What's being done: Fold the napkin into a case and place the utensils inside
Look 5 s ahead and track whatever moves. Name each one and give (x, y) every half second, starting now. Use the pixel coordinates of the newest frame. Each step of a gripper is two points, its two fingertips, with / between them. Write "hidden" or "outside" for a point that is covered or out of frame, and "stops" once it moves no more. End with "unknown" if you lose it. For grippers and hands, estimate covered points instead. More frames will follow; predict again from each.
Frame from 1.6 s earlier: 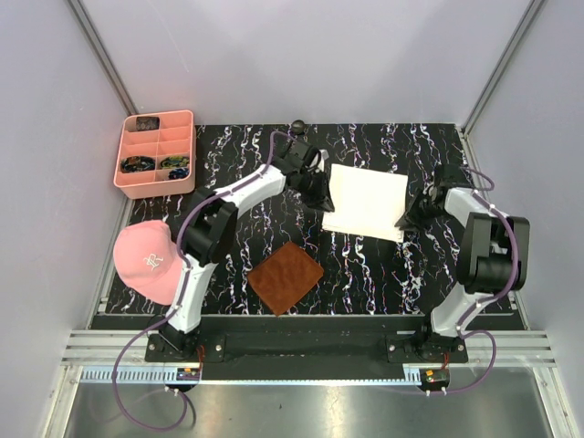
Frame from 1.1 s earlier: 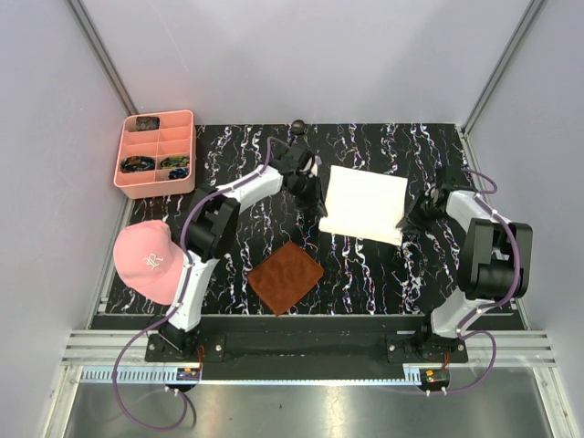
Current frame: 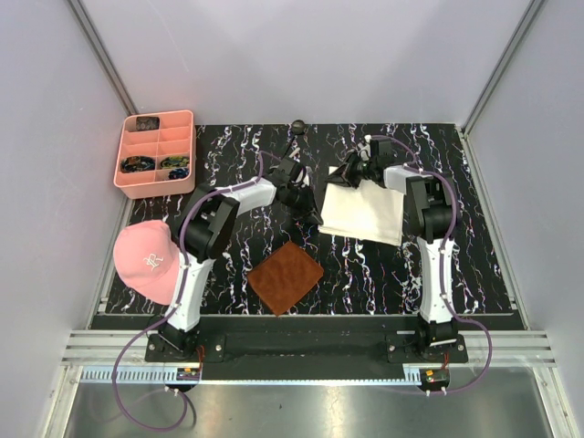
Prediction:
robot's left gripper: (321, 223)/(321, 223) (320, 223)/(320, 223) (317, 220)/(317, 220) (334, 211)/(334, 211) (329, 227)/(329, 227) (328, 227)/(328, 227) (325, 213)/(330, 212) (322, 222)/(326, 221) (324, 223)/(327, 222) stops
robot's right gripper: (326, 181)/(326, 181) (326, 173)/(326, 173) (331, 154)/(331, 154) (371, 151)/(372, 153) (382, 174)/(382, 175) (395, 164)/(395, 165) (402, 186)/(409, 196) (391, 233)/(393, 236) (391, 235)/(394, 239) (391, 237)/(392, 238) (396, 236)/(396, 236)

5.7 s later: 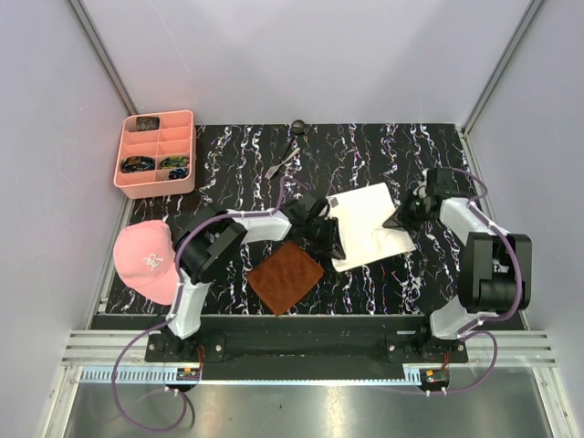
robot's left gripper: (340, 257)/(344, 256) (306, 224)/(311, 222) (312, 229)/(317, 227) (326, 241)/(330, 240) (330, 241)/(333, 240) (330, 241)/(333, 240) (330, 241)/(333, 240) (330, 243)/(332, 242) (330, 249)/(332, 249) stops
robot's right gripper: (385, 225)/(385, 225) (342, 205)/(342, 205) (342, 206)/(344, 207) (345, 212)/(349, 214) (341, 206)/(346, 207) (340, 211)/(344, 212) (344, 203)/(344, 203) (335, 198)/(335, 198) (329, 200)/(329, 200) (324, 197)/(324, 197) (323, 198)/(323, 198)

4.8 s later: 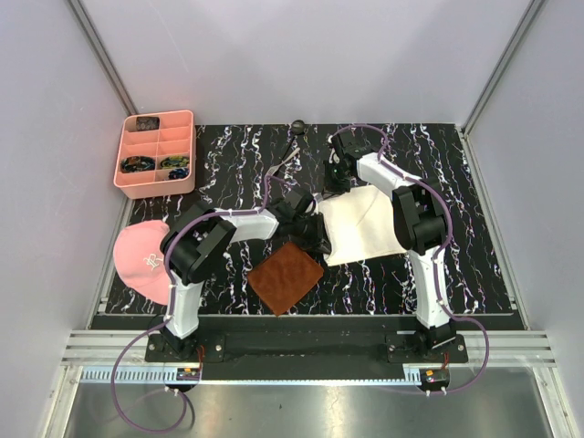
robot's left gripper: (332, 252)/(333, 252) (323, 246)/(326, 245) (340, 236)/(340, 236) (330, 250)/(331, 250) (329, 251)/(329, 251) (329, 251)/(329, 251) (331, 246)/(331, 246) (334, 251)/(335, 251) (330, 252)/(336, 251) (300, 200)/(309, 196) (297, 211)/(305, 208)
robot's right gripper: (323, 198)/(323, 198) (323, 198)/(323, 198) (321, 198)/(322, 198) (331, 195)/(337, 197) (363, 185)/(367, 187) (369, 185)/(372, 187) (376, 185)/(378, 186) (377, 184)/(379, 186) (376, 191)/(380, 194) (375, 195)/(386, 201) (376, 233)/(386, 237)

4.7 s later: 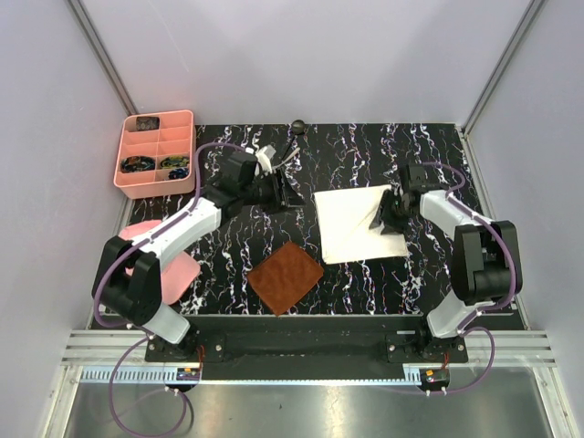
robot's left gripper: (296, 207)/(305, 204) (309, 204)/(317, 201) (327, 192)/(332, 192) (325, 200)/(331, 201) (329, 197)/(331, 197) (325, 202)/(325, 202) (321, 200)/(321, 200) (317, 199)/(317, 199) (318, 199)/(318, 199) (316, 199)/(318, 199) (294, 192)/(305, 189)
robot's right gripper: (371, 227)/(381, 232) (387, 229)/(396, 234) (385, 228)/(395, 233) (383, 227)/(392, 232) (383, 226)/(391, 231) (383, 226)/(391, 231) (382, 226)/(391, 231) (351, 219)/(360, 224) (331, 245)/(336, 248) (335, 238)/(342, 240) (319, 237)/(333, 235)

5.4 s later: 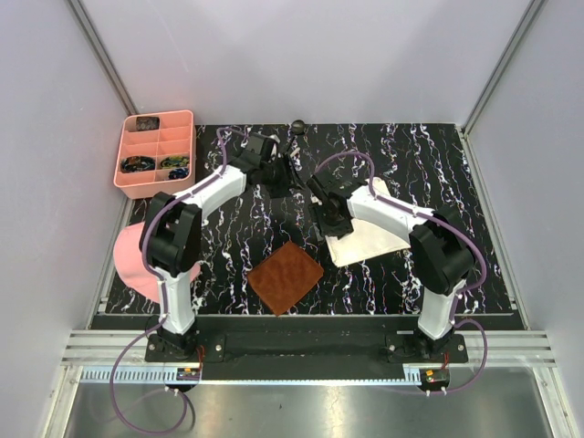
white napkin: (363, 222) (363, 222) (360, 220) (354, 216) stops
robot's left gripper: (293, 194)/(305, 188) (314, 199)/(324, 195) (317, 207)/(322, 205) (305, 199)/(313, 196) (313, 207)/(314, 207) (315, 227)/(315, 227) (320, 235)/(320, 235) (320, 235)/(320, 235) (303, 219)/(303, 219) (272, 200)/(275, 198) (273, 205)/(275, 203)
robot's right gripper: (322, 241)/(338, 237) (354, 219)/(369, 222) (364, 238)/(371, 241) (354, 229)/(360, 233) (357, 194)/(369, 200) (359, 175)/(361, 176) (362, 182)/(365, 183) (371, 187)/(373, 189) (362, 186)/(372, 189) (303, 221)/(317, 219) (305, 235)/(319, 232)

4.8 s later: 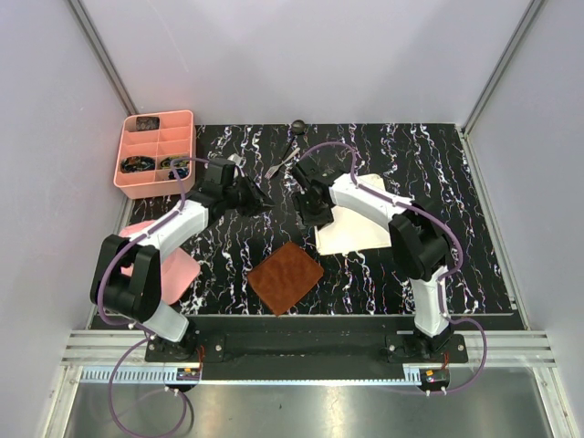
white napkin: (353, 215) (353, 215) (354, 215) (354, 214) (357, 214) (359, 213) (359, 213) (334, 197) (301, 168) (322, 194) (337, 211)
robot's left gripper: (272, 206)/(274, 204) (273, 205)/(275, 203) (273, 205)/(275, 203) (276, 210)/(285, 203) (311, 202)/(326, 187) (310, 208)/(325, 192) (320, 197)/(320, 197) (308, 166)/(308, 166) (319, 123)/(319, 123) (357, 186)/(357, 186) (372, 178)/(386, 176)
robot's right gripper: (304, 232)/(318, 229) (308, 238)/(322, 235) (316, 247)/(325, 244) (326, 242)/(326, 242) (334, 229)/(334, 229) (336, 228)/(336, 228) (338, 226)/(338, 226) (320, 217)/(320, 217) (312, 186)/(312, 186) (350, 229)/(350, 229) (367, 247)/(370, 250)

